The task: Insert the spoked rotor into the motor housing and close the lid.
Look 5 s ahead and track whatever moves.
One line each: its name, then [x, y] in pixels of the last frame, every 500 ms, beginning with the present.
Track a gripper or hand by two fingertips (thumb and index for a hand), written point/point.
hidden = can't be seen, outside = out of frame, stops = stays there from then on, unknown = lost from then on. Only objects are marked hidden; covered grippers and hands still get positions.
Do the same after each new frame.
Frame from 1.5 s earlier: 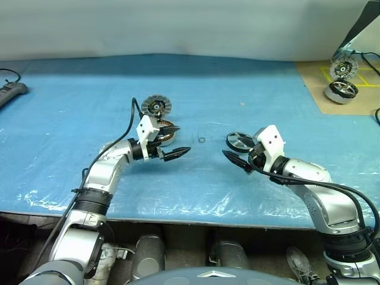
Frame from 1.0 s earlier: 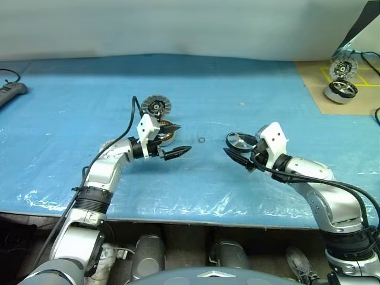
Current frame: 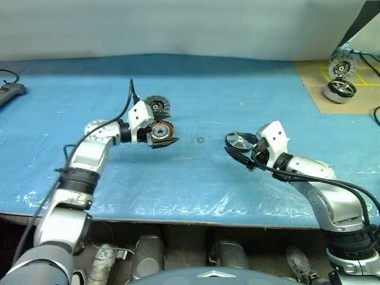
motor housing with copper coils: [163, 132] [163, 132] [163, 132] [171, 132] [185, 132] [190, 132] [190, 132] [190, 132] [190, 134] [183, 150] [180, 159]
round motor lid: [157, 107] [158, 106] [159, 106] [166, 106] [177, 107] [181, 107] [181, 107] [181, 107] [182, 108] [180, 122] [177, 129]
left gripper: [179, 138]/[171, 115] [173, 145]/[168, 121] [167, 151]/[165, 128] [166, 149]/[165, 126] [166, 145]/[166, 124] [176, 142]/[176, 123] [189, 147]/[189, 126] [189, 147]/[190, 126] [188, 146]/[189, 131] [176, 163]/[181, 147] [173, 172]/[179, 156]
right gripper: [224, 147]/[239, 134] [226, 146]/[240, 134] [227, 145]/[241, 134] [227, 145]/[241, 134] [226, 146]/[242, 135] [226, 147]/[242, 135] [228, 150]/[244, 139] [231, 152]/[248, 143] [231, 152]/[249, 143] [230, 152]/[248, 142] [226, 151]/[243, 141]
human hand: outside outside [230, 117]/[223, 114] [207, 121]/[201, 115] [212, 118]/[208, 112] [360, 170]/[356, 160] outside outside outside outside outside

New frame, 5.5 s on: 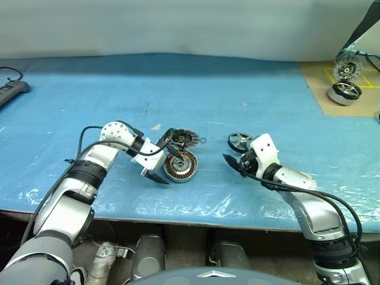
small metal ring: [204, 140] [201, 140] [201, 140] [201, 140] [199, 144] [207, 152] [190, 156] [178, 161] stops
spoked rotor: [242, 142] hidden [240, 142] [240, 142] [242, 142] hidden hidden hidden [217, 150] [215, 149] [212, 149]
left gripper: [170, 183]/[183, 159] [170, 170]/[171, 144] [162, 185]/[156, 161] [158, 194]/[151, 170] [153, 196]/[148, 171] [152, 194]/[148, 169] [154, 192]/[149, 166] [157, 190]/[152, 164] [161, 188]/[156, 163] stops
right gripper: [223, 154]/[242, 143] [206, 146]/[222, 134] [193, 146]/[206, 134] [193, 145]/[202, 135] [197, 146]/[201, 141] [206, 153]/[209, 149] [190, 157]/[192, 153] [178, 162]/[180, 159] [176, 163]/[178, 160] stops

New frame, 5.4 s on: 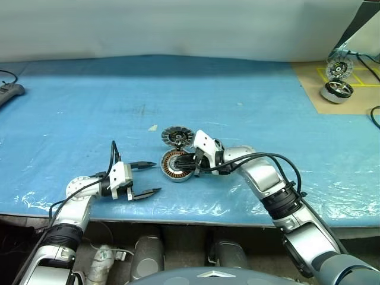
left gripper: [161, 188]/[157, 164] [161, 188]/[157, 163] [161, 188]/[157, 163] [162, 189]/[157, 164] [162, 189]/[158, 164] [163, 189]/[158, 164] [163, 190]/[158, 164] [163, 190]/[159, 164] [168, 185]/[163, 159] [180, 172]/[175, 146] [175, 174]/[170, 150]
right gripper: [175, 164]/[176, 160] [173, 168]/[177, 156] [173, 157]/[176, 149] [170, 158]/[172, 155] [172, 160]/[174, 157] [173, 158]/[175, 155] [173, 159]/[174, 157] [174, 161]/[175, 158] [187, 155]/[190, 150] [218, 141]/[224, 131] [213, 145]/[218, 135]

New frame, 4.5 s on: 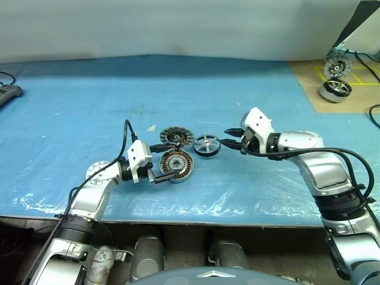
spoked rotor: [207, 145] [208, 146] [210, 146] [209, 148] [202, 156] [182, 157] [185, 160] [180, 161] [175, 161] [174, 161] [178, 161]
left gripper: [180, 172]/[175, 146] [175, 174]/[170, 150] [171, 176]/[165, 153] [170, 177]/[164, 154] [171, 178]/[164, 156] [168, 183]/[161, 160] [168, 184]/[160, 162] [167, 184]/[160, 162] [167, 184]/[159, 161] [169, 182]/[161, 160] [175, 178]/[167, 155]
right gripper: [218, 141]/[224, 131] [213, 145]/[218, 135] [208, 149]/[213, 138] [207, 151]/[211, 143] [201, 157]/[204, 152] [183, 158]/[186, 152] [185, 162]/[188, 154] [183, 157]/[186, 145] [179, 150]/[184, 133] [172, 156]/[179, 139] [173, 168]/[180, 151]

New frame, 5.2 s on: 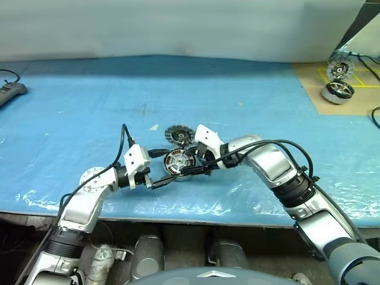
round motor lid: [180, 135] [180, 136] [182, 136] [183, 136] [181, 136] [182, 142] [177, 162] stops
left gripper: [178, 176]/[170, 151] [178, 173]/[170, 148] [173, 173]/[164, 150] [168, 174]/[158, 153] [166, 175]/[157, 154] [165, 177]/[157, 155] [161, 183]/[154, 161] [160, 181]/[152, 159] [161, 178]/[154, 157] [164, 179]/[156, 157] [165, 179]/[157, 157]
right gripper: [178, 171]/[185, 152] [176, 160]/[179, 152] [175, 157]/[177, 154] [183, 154]/[186, 152] [212, 138]/[214, 136] [181, 130]/[184, 128] [177, 158]/[179, 155] [176, 155]/[180, 146] [169, 164]/[178, 143] [172, 169]/[178, 148] [173, 167]/[179, 149]

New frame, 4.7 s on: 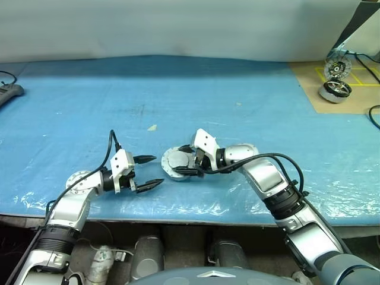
motor housing with copper coils: [178, 165] [179, 164] [179, 164] [180, 164] [182, 164] [184, 164] [185, 164] [186, 165] [189, 165] [192, 164] [194, 163]
round motor lid: [178, 162] [179, 161] [179, 161] [180, 161] [182, 162] [184, 162] [185, 162] [186, 162] [188, 163] [192, 162] [194, 161]
left gripper: [164, 179]/[157, 157] [166, 178]/[158, 157] [167, 177]/[160, 155] [168, 176]/[161, 153] [170, 174]/[163, 152] [181, 163]/[172, 144] [176, 160]/[172, 151] [173, 160]/[173, 158] [176, 163]/[175, 161] [181, 162]/[180, 160] [183, 161]/[182, 159]
right gripper: [172, 169]/[178, 149] [173, 166]/[180, 149] [173, 168]/[179, 150] [174, 168]/[180, 150] [176, 168]/[181, 150] [178, 169]/[184, 150] [178, 169]/[185, 150] [179, 169]/[186, 150] [182, 169]/[189, 149] [183, 159]/[192, 140] [204, 158]/[211, 151]

